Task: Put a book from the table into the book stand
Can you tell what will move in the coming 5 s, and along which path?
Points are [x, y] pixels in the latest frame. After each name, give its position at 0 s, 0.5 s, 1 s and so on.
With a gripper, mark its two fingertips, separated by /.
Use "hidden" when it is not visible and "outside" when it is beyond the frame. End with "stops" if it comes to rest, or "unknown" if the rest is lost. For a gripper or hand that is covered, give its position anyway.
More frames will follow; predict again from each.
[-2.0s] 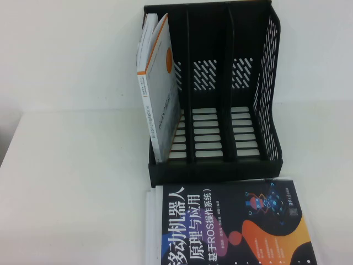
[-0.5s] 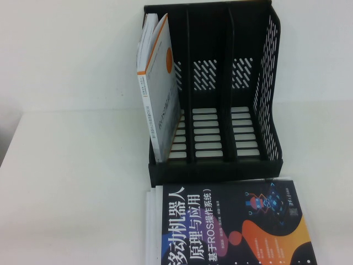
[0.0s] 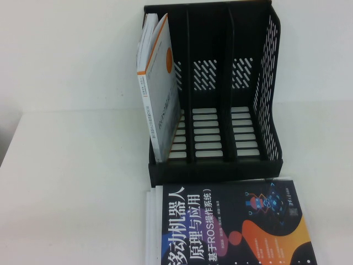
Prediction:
dark book with orange and purple cover design: [234, 230] [234, 230] [234, 230] [234, 230] [234, 230] [234, 230] [233, 229] [216, 229] [193, 229] [187, 227] [179, 227]
robot's left gripper: outside outside outside [17, 216]/[17, 216] [104, 213]/[104, 213] [121, 189]/[121, 189] [125, 192]/[125, 192] [122, 191]/[122, 191] [106, 190]/[118, 180] [86, 200]/[92, 183] [96, 226]/[102, 208]
robot's right gripper: outside outside outside outside [349, 193]/[349, 193] [316, 215]/[316, 215] [306, 217]/[306, 217] [285, 223]/[285, 223] [263, 216]/[263, 216] [255, 213]/[255, 213] [249, 216]/[249, 216]

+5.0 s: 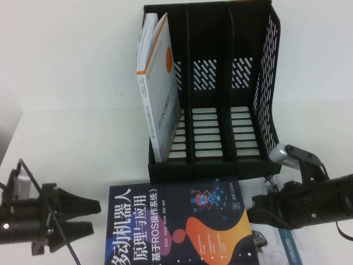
dark book with orange and purple cover design: [179, 227] [177, 227] [173, 228] [164, 217] [145, 156] [152, 99] [170, 80] [183, 86] [196, 92] stops
robot's left gripper: [96, 226]/[102, 208] [127, 237]/[132, 219] [141, 231]/[143, 219] [132, 228]/[133, 223] [106, 172]/[110, 168] [128, 69]/[134, 66] [162, 40]/[168, 37] [177, 61]/[184, 59] [176, 51]/[199, 44] outside outside
robot's right gripper: [249, 216]/[249, 216] [249, 217]/[249, 217] [245, 222]/[245, 222] [256, 215]/[256, 215] [279, 179]/[279, 179] [338, 211]/[338, 211] outside outside outside outside outside

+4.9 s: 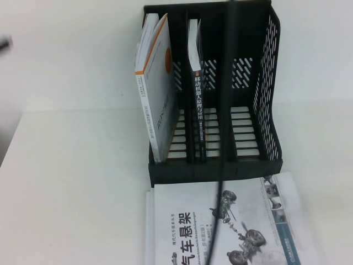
robot's left gripper: outside [143, 82]/[143, 82] [142, 102]/[142, 103] [46, 77]/[46, 77] outside outside outside outside stops

